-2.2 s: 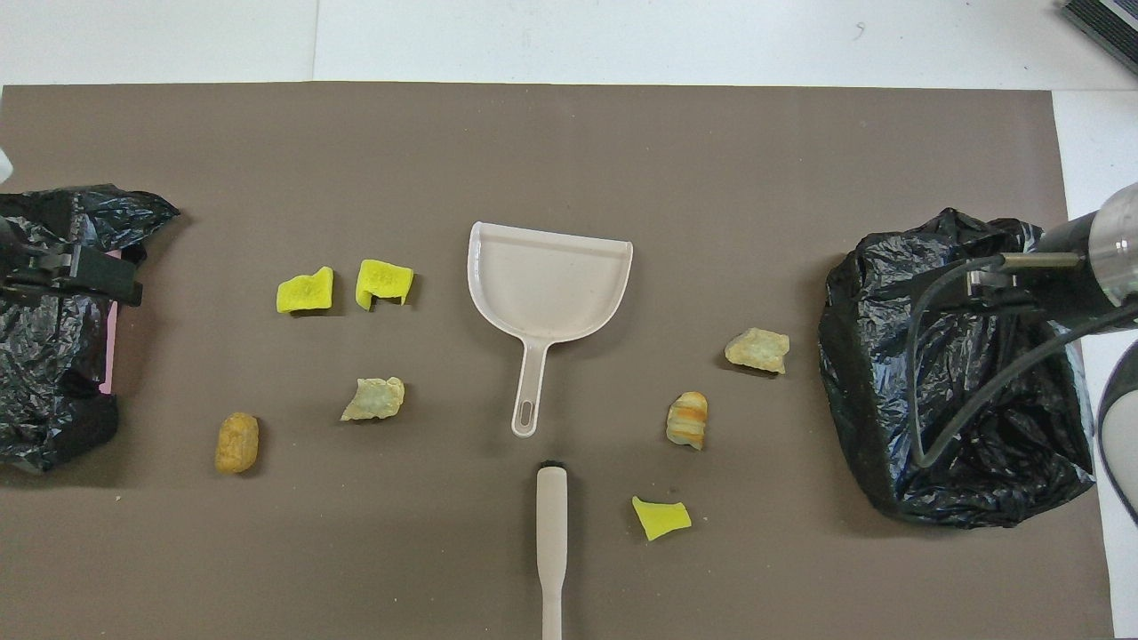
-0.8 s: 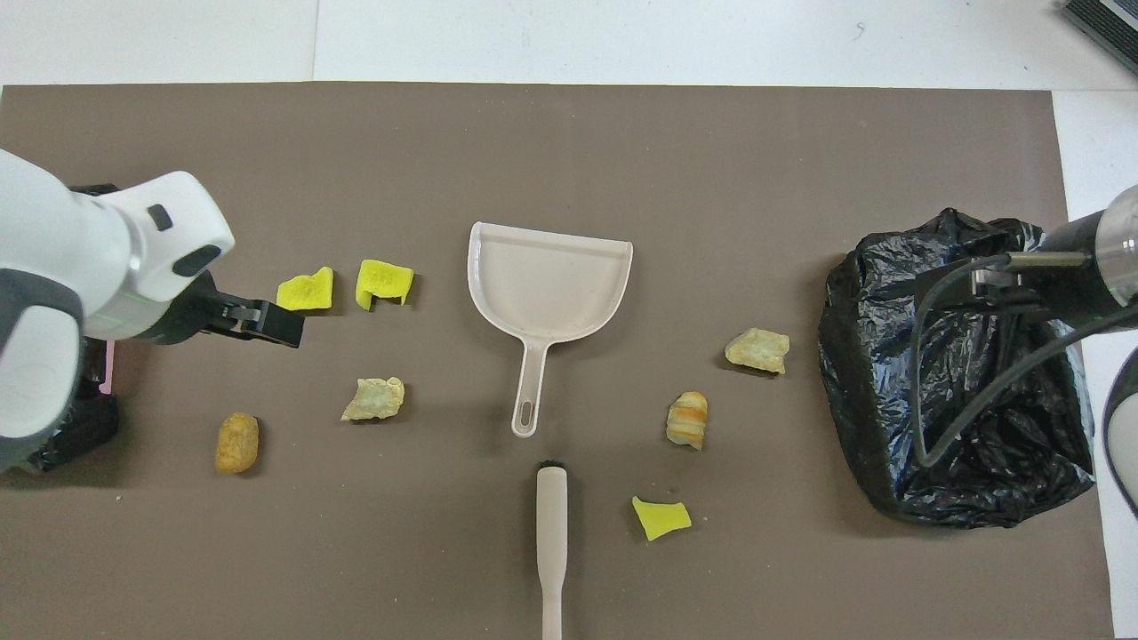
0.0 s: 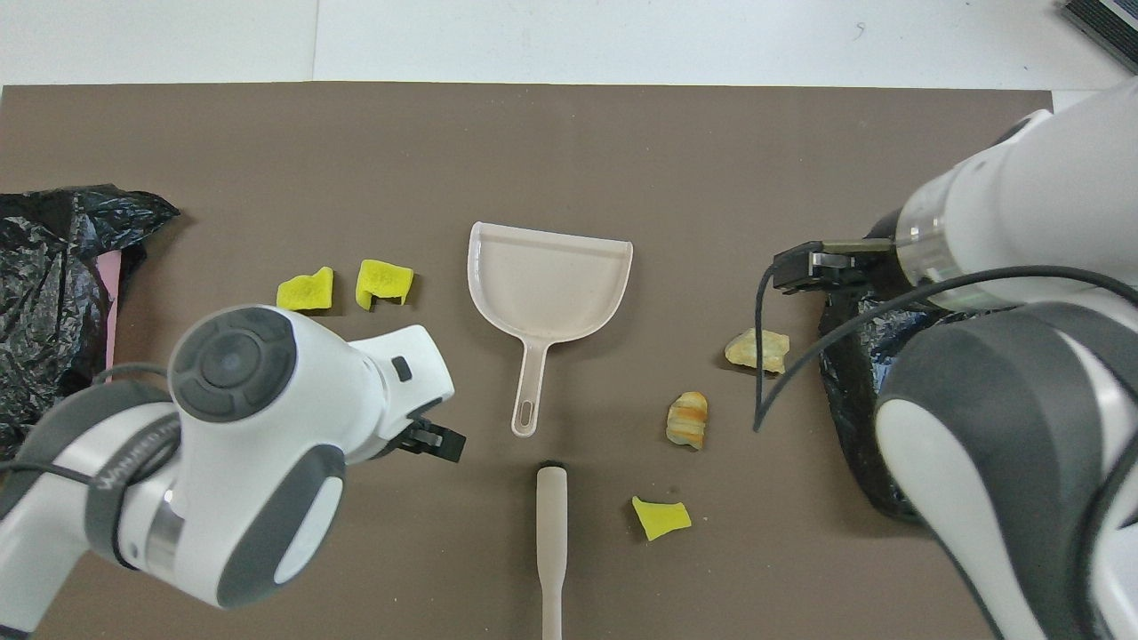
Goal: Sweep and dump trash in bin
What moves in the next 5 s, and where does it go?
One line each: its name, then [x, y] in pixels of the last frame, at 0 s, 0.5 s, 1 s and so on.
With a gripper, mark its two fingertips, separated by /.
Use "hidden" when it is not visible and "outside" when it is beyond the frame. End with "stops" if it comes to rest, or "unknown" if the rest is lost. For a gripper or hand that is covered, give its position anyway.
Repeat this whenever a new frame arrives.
beige dustpan: [548, 313] [548, 313] [548, 313] [548, 313] [545, 314] [539, 309] [543, 285] [553, 264] [557, 292] [567, 335] [568, 355]
beige hand brush: [551, 572] [551, 572] [551, 572] [560, 589] [542, 613] [484, 604] [416, 522] [312, 467] [210, 475] [193, 508] [295, 461]
pale crumpled scrap: hidden [373, 400] [373, 400] [373, 400] [373, 400] [373, 400] [373, 400] [373, 400] [373, 400] [373, 400] [402, 383]
brown nugget: hidden [236, 443] [236, 443] [236, 443] [236, 443] [236, 443] [236, 443] [236, 443] [236, 443] [245, 439] [322, 403]
robot's left gripper: [511, 515]/[441, 493] [581, 602]/[514, 580] [586, 629]/[521, 609] [560, 616]/[542, 611] [552, 612]/[534, 608] [483, 605]/[464, 603] [432, 553]/[412, 553] [339, 482]/[319, 488] [215, 495]/[195, 507] [209, 534]/[189, 543] [322, 492]/[304, 499]
robot's right gripper: [785, 290]/[698, 289] [639, 324]/[560, 324] [584, 341]/[512, 343] [565, 366]/[500, 369] [561, 374]/[512, 376] [549, 373]/[527, 373] [565, 350]/[542, 353] [621, 317]/[600, 330] [645, 316]/[635, 337] [642, 326]/[641, 349] [643, 341]/[643, 363]

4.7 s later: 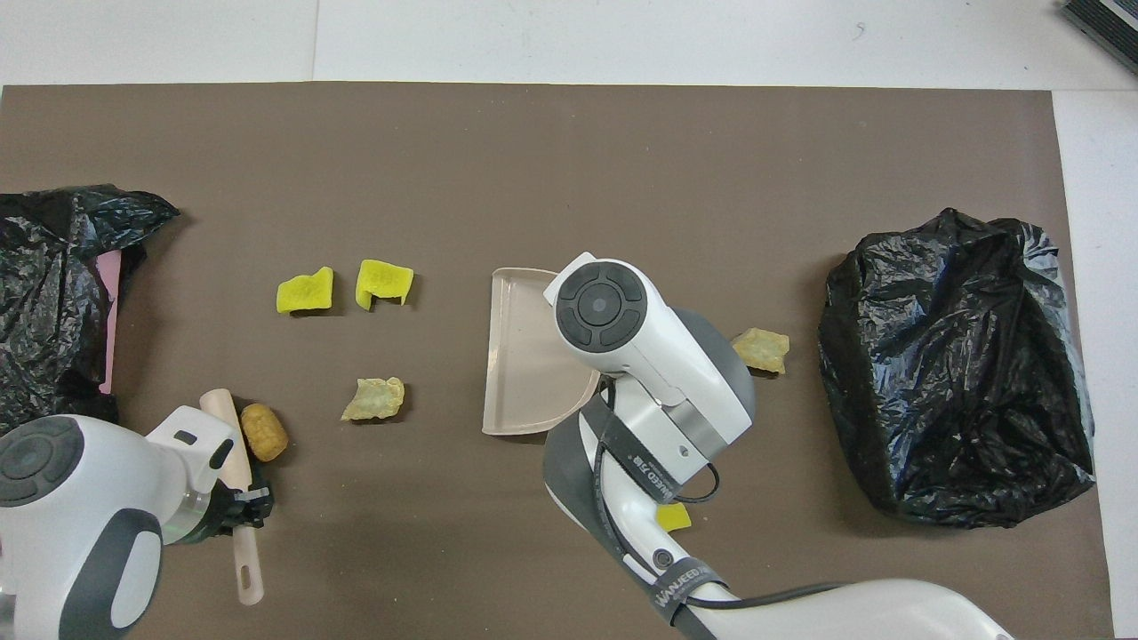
beige hand brush: [233, 494] [337, 439] [449, 414] [477, 407] [373, 339] [267, 315] [298, 320] [398, 344] [449, 371] [482, 400] [409, 382]
yellow sponge piece: [306, 292] [306, 292] [306, 292] [306, 292] [306, 292] [306, 292] [357, 293] [453, 312] [502, 336] [540, 368] [524, 362]
notched yellow sponge piece: [384, 283] [384, 283] [384, 283] [384, 283] [384, 283] [384, 283] [414, 277] [477, 264] [498, 271] [536, 300] [536, 293]
pale crumpled scrap: [373, 400] [421, 372] [515, 347] [551, 346] [557, 348] [557, 348] [558, 350] [558, 350] [563, 352] [570, 366] [577, 362]
brown nugget: [263, 432] [362, 384] [479, 357] [514, 358] [519, 359] [519, 359] [520, 360] [521, 361] [526, 367] [545, 409] [551, 402]
robot's left gripper: [254, 519]/[235, 527] [362, 465]/[344, 472] [470, 436]/[453, 439] [479, 418]/[461, 417] [355, 353]/[336, 354] [235, 343]/[217, 343] [303, 350]/[286, 347] [407, 380]/[390, 373] [475, 431]/[460, 422] [475, 438]/[459, 430] [398, 415]/[381, 407]

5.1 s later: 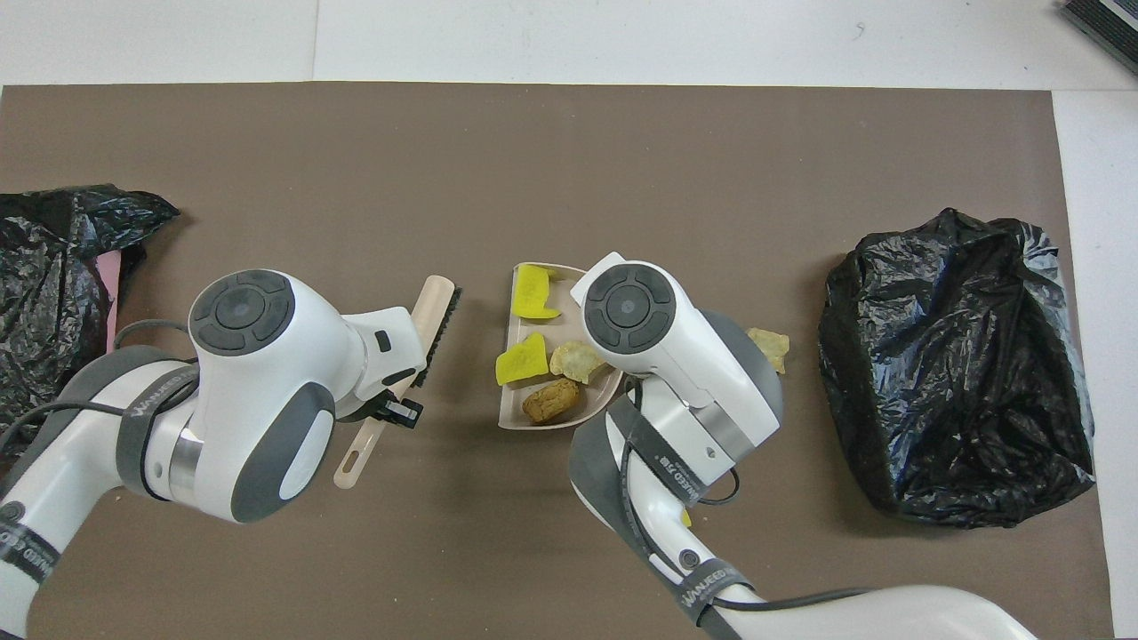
beige dustpan: [585, 348] [657, 325] [772, 305] [949, 317] [1010, 338] [1025, 357] [1056, 356] [1075, 356] [1082, 354] [1084, 344] [1010, 304]
beige hand brush: [398, 379] [394, 420] [415, 486] [453, 521] [466, 526] stops
yellow sponge piece: [521, 361] [592, 338] [705, 321] [889, 331] [951, 353] [947, 379] [937, 393] [929, 426] [926, 443] [926, 443] hidden
notched yellow sponge piece: [535, 292] [603, 267] [716, 244] [895, 257] [954, 283] [967, 306] [1001, 302] [1017, 302] [970, 312] [938, 319] hidden
pale crumpled scrap: [578, 361] [653, 339] [773, 320] [960, 332] [1023, 350] [1009, 363] [975, 350] [971, 338] [976, 334] [975, 335] hidden
brown nugget: [551, 400] [623, 382] [743, 368] [928, 384] [991, 401] [985, 427] [967, 441] [962, 446] [964, 446] [964, 446] hidden
robot's left gripper: [395, 414]/[377, 407] [393, 455]/[375, 450] [435, 536]/[415, 535] [472, 556]/[453, 557] [477, 484]/[410, 493] [424, 373]/[355, 384] [353, 290]/[281, 297] [258, 281]/[174, 282] [194, 289]/[101, 289] stops
robot's right gripper: [662, 339]/[661, 362] [748, 310]/[748, 335] [917, 285]/[919, 312] [1078, 298]/[1082, 325] outside outside outside outside outside outside outside

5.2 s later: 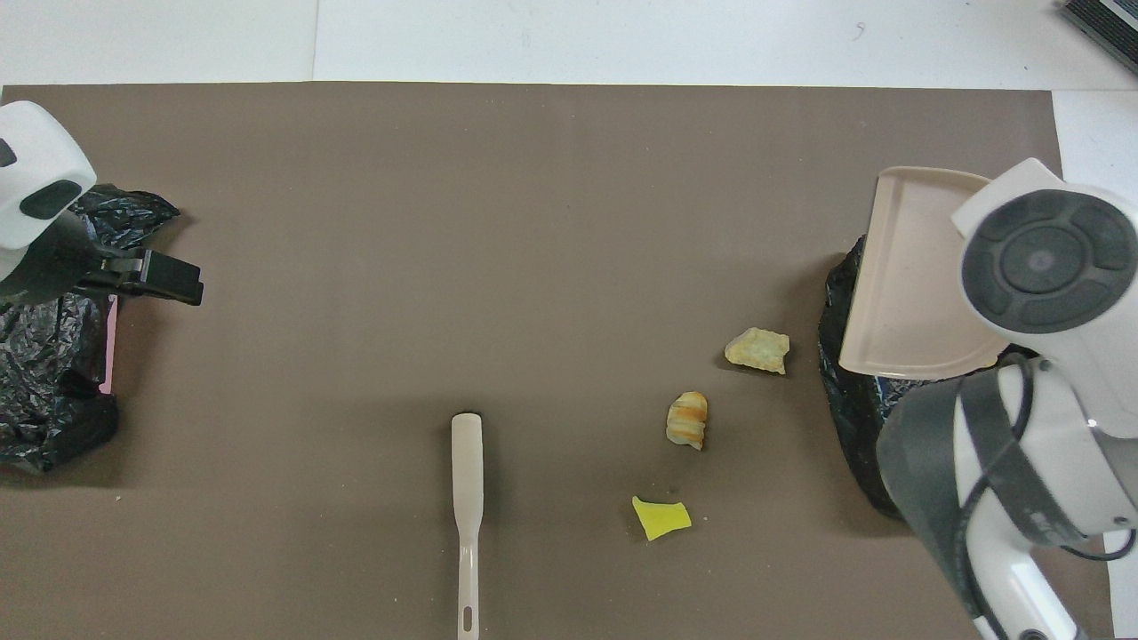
beige dustpan: [958, 281] [797, 237] [696, 210] [553, 261] [492, 272] [488, 280] stops
robot's left gripper: [192, 292]/[99, 287] [192, 292]/[99, 287] [192, 292]/[99, 287] [192, 292]/[98, 287] [192, 292]/[98, 287] [187, 291]/[94, 287] [177, 270]/[84, 266] [269, 261]/[189, 253] [426, 273]/[358, 258] [496, 316]/[431, 299] [505, 351]/[441, 336]
robot's right gripper: [1109, 277]/[1102, 310] [883, 259]/[866, 283] [709, 284]/[686, 296] [557, 326]/[533, 328] [498, 336]/[475, 336] [497, 341]/[468, 341] [501, 333]/[446, 333] [501, 447]/[428, 449] [492, 547]/[423, 552] [501, 579]/[438, 583] [493, 581]/[438, 582]

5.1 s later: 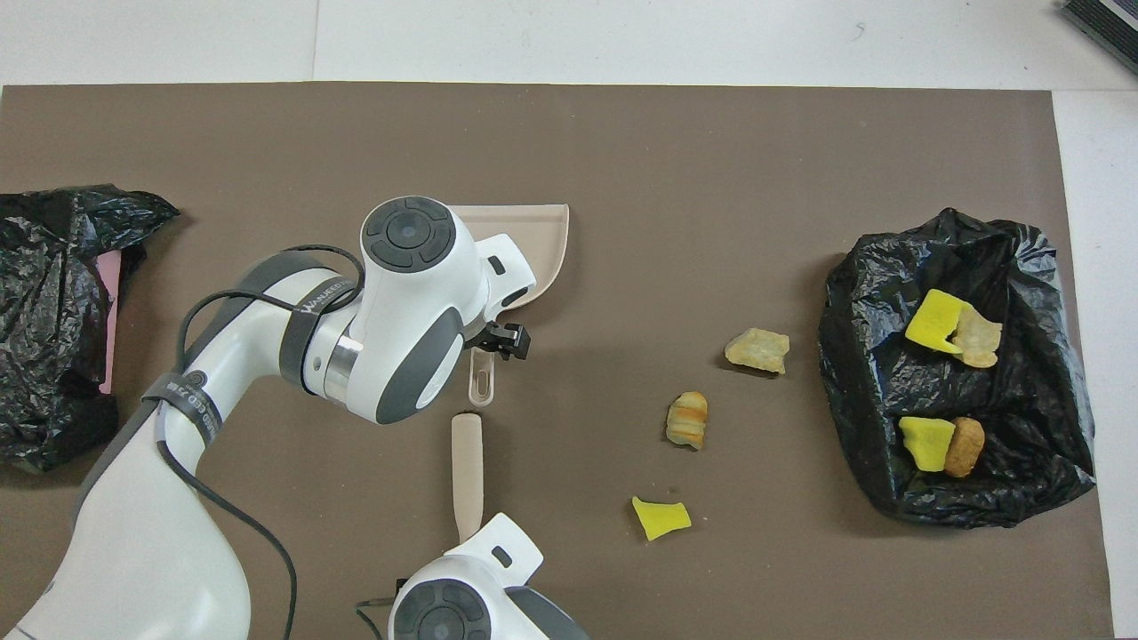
beige dustpan: [487, 288] [487, 288] [483, 280] [446, 218] [361, 206] [314, 251] [355, 342] [422, 397] [442, 412] [445, 408] [445, 400]
beige hand brush: [468, 526] [468, 526] [468, 526] [469, 526] [495, 525] [555, 534] [629, 546] [651, 568] [630, 558] [572, 510] [506, 453]
yellow sponge wedge: [662, 517] [662, 517] [662, 517] [662, 517] [662, 517] [662, 517] [662, 517] [663, 524] [643, 510] [575, 450] [494, 378]
robot's left gripper: [508, 354]/[444, 338] [516, 366]/[456, 351] [483, 341]/[460, 336] [412, 290]/[389, 281] [294, 273]/[276, 255] [201, 289]/[197, 266] [255, 360]/[256, 336] [332, 423]/[331, 399] [349, 433]/[349, 409] stops
robot's right gripper: [493, 582]/[440, 583] [487, 590]/[446, 590] [484, 596]/[444, 594] [479, 593]/[450, 592] [483, 588]/[464, 585] [545, 613]/[526, 606] [604, 623]/[587, 610] [620, 638]/[605, 624] [591, 620]/[578, 605] [550, 528]/[535, 515] [483, 527]/[464, 520]

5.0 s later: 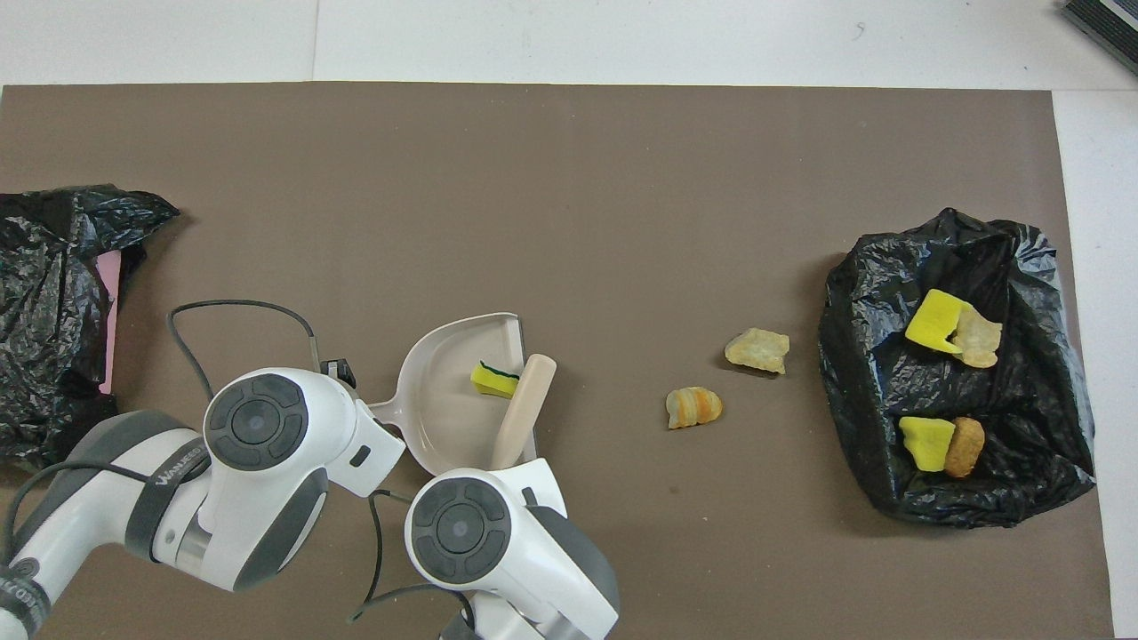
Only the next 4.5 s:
beige dustpan: [445, 400] [446, 393] [447, 392] [448, 390] [448, 389] [449, 388] [450, 386] [456, 384] [467, 382] [473, 380]
beige hand brush: [507, 453] [482, 438] [532, 426] [656, 398] [752, 375] [769, 384] [767, 406] [714, 421] [632, 433] [541, 447]
yellow sponge wedge: [494, 379] [456, 359] [461, 363] [476, 373] [485, 379] [486, 378] [487, 376] [492, 374] [501, 372] [464, 369]
small striped croissant: [693, 407] [693, 407] [693, 407] hidden hidden hidden [693, 407] [664, 419] [618, 437] hidden
pale crumpled scrap: [757, 350] [757, 350] [757, 350] [757, 350] [754, 349] [742, 353] [728, 360] [674, 372] [595, 388] [513, 380]
robot's left gripper: [357, 428]/[354, 405] [359, 424]/[356, 400] [357, 422]/[354, 399] [357, 421]/[354, 398] [358, 421]/[354, 398] [358, 421]/[354, 398] [358, 421]/[355, 398] [361, 422]/[356, 399] [372, 422]/[367, 399] [383, 422]/[378, 399]
robot's right gripper: [483, 526]/[465, 519] [484, 513]/[464, 511] [554, 516]/[533, 517] [668, 499]/[647, 500] [768, 438]/[747, 437] [807, 440]/[787, 440] [816, 459]/[795, 460] [734, 493]/[715, 494] [638, 500]/[619, 496] [540, 514]/[521, 510]

